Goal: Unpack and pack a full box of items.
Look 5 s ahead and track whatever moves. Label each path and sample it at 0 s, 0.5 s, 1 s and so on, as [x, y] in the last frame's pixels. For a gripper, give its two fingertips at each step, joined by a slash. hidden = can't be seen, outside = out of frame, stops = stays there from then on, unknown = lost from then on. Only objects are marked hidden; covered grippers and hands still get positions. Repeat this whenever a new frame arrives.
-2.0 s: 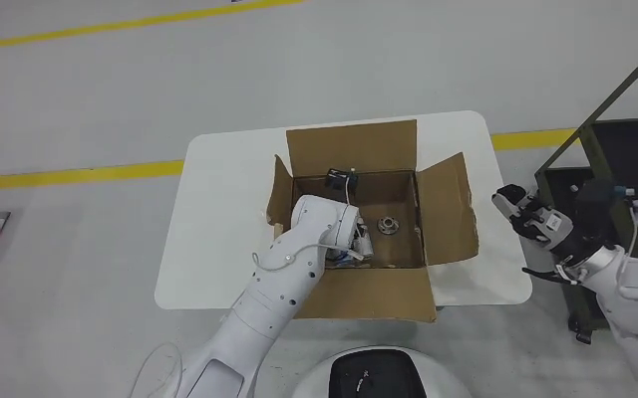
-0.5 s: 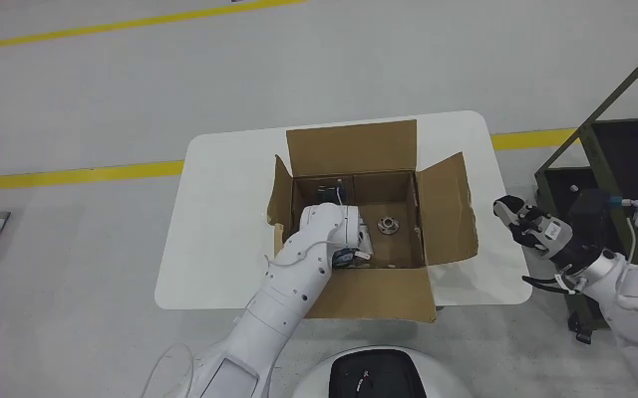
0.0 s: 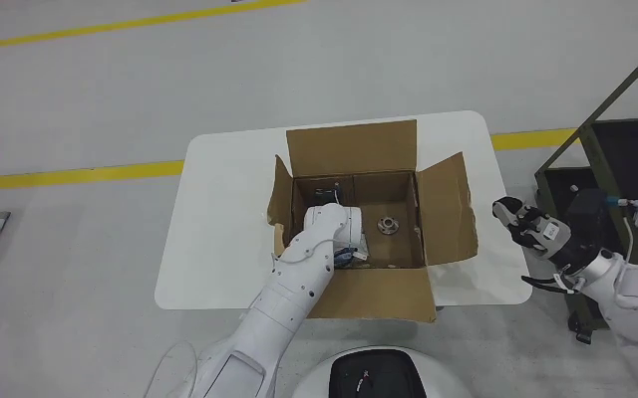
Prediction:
clear plastic bottle: hidden hidden hidden hidden [333, 219] [320, 203] [317, 199] [278, 189] [224, 195] [208, 210] [208, 224]
robot's left gripper: [309, 240]/[356, 241] [309, 241]/[355, 243] [322, 243]/[347, 244] [326, 234]/[352, 235] [322, 224]/[352, 227] [307, 204]/[340, 206] [307, 204]/[340, 206] [275, 185]/[309, 184] [200, 185]/[232, 176] [196, 209]/[227, 201] [186, 226]/[218, 221]
robot's right gripper: [491, 204]/[495, 200] [490, 204]/[495, 199] [489, 209]/[501, 194] [460, 215]/[468, 204] [460, 222]/[473, 205] [470, 225]/[485, 205] [489, 209]/[489, 209] [490, 203]/[491, 202] [495, 207]/[495, 206] [499, 204]/[499, 204] [509, 206]/[509, 206]

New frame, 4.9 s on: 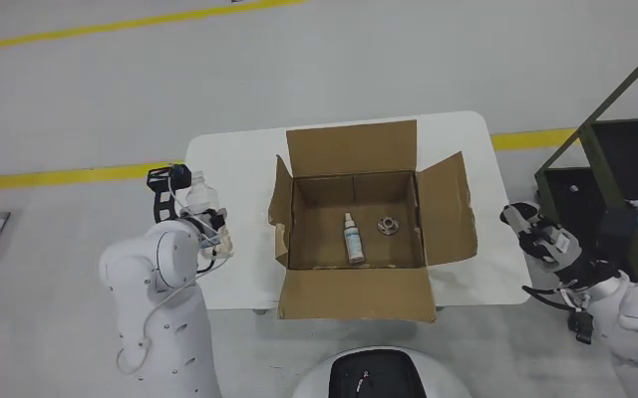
clear plastic bottle: [208, 218] [206, 251] hidden hidden [226, 261] stops
robot's left gripper: [195, 216]/[226, 211] [196, 247]/[224, 247] [208, 253]/[234, 256] [207, 251]/[246, 256] [193, 238]/[249, 243] [187, 235]/[245, 238] stops
robot's right gripper: [504, 205]/[504, 205] [515, 209]/[515, 209] [517, 208]/[517, 208] [517, 206]/[517, 206] [518, 196]/[519, 196] [456, 178]/[456, 177] [420, 179]/[420, 179] [382, 191]/[382, 191] [364, 198]/[365, 197] [365, 203]/[365, 203] [348, 220]/[363, 216]

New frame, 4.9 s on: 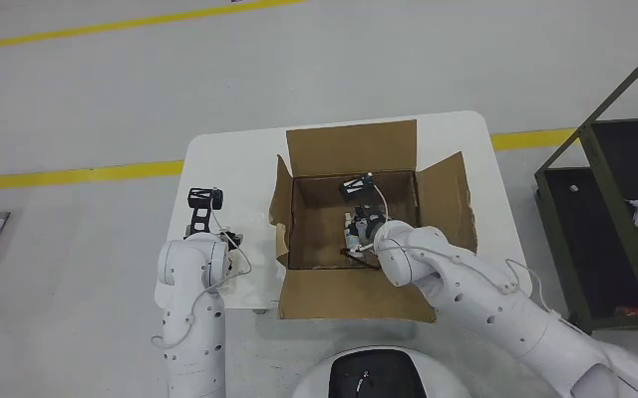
small white spray bottle: [353, 240] [353, 240] hidden hidden hidden hidden [338, 205] [355, 201] [417, 165] [503, 184] [513, 240]
robot's right gripper: [354, 217]/[360, 215] [345, 227]/[365, 222] [342, 232]/[367, 226] [343, 237]/[367, 231] [343, 238]/[366, 232] [347, 234]/[360, 230] [324, 208]/[339, 204] [353, 194]/[367, 190] [370, 168]/[384, 164] [536, 161]/[558, 159] [501, 239]/[519, 238]

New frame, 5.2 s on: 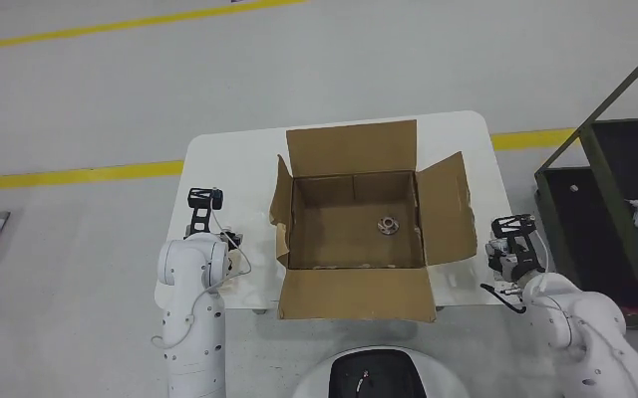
small white spray bottle: [497, 259] [485, 264] [479, 266] [477, 264] [476, 263] [472, 263] [469, 263] [467, 263] stops
robot's right gripper: [490, 246]/[507, 244] [470, 252]/[486, 249] [464, 255]/[486, 250] [463, 254]/[491, 248] [521, 174]/[522, 174] [414, 186]/[415, 186] [383, 209]/[383, 208] [384, 212]/[384, 212] [373, 218]/[387, 205] [373, 226]/[390, 210] [376, 227]/[395, 210]

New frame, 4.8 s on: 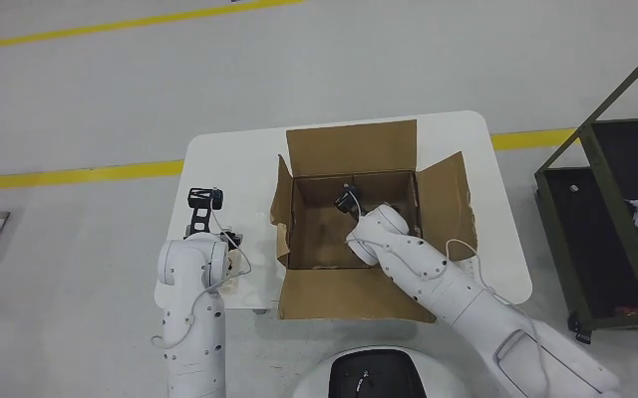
round metal flange: hidden hidden hidden hidden hidden hidden hidden [388, 214] [390, 197] [392, 180] [401, 173]
robot's right gripper: [376, 226]/[395, 209] [377, 228]/[395, 211] [370, 227]/[383, 216] [359, 229]/[376, 213] [360, 230]/[377, 216] [361, 232]/[375, 220] [360, 225]/[368, 219] [367, 215]/[376, 209] [363, 200]/[373, 195] [366, 199]/[376, 193] [410, 153]/[423, 148]

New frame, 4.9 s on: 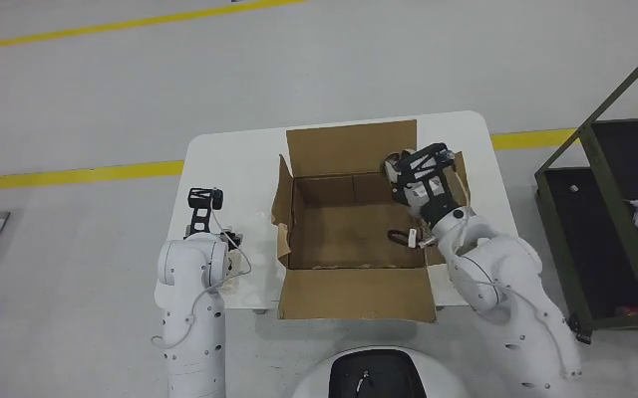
round metal flange: [394, 167] [431, 196] [467, 225] [487, 244] [483, 247] stops
robot's left gripper: [187, 235]/[245, 238] [187, 235]/[245, 238] [187, 235]/[245, 238] [187, 235]/[245, 238] [187, 235]/[245, 238] [187, 235]/[245, 238] [187, 235]/[245, 238] [187, 235]/[245, 238] [184, 247]/[242, 256] [191, 260]/[244, 269] [197, 261]/[248, 269]
robot's right gripper: [388, 163]/[400, 158] [514, 159]/[529, 158] [503, 221]/[515, 222] [482, 239]/[493, 239] [476, 241]/[489, 240] [470, 241]/[496, 239] [522, 183]/[523, 183] [539, 178]/[539, 178] [538, 178]/[539, 178] [535, 176]/[536, 176] [530, 174]/[531, 174]

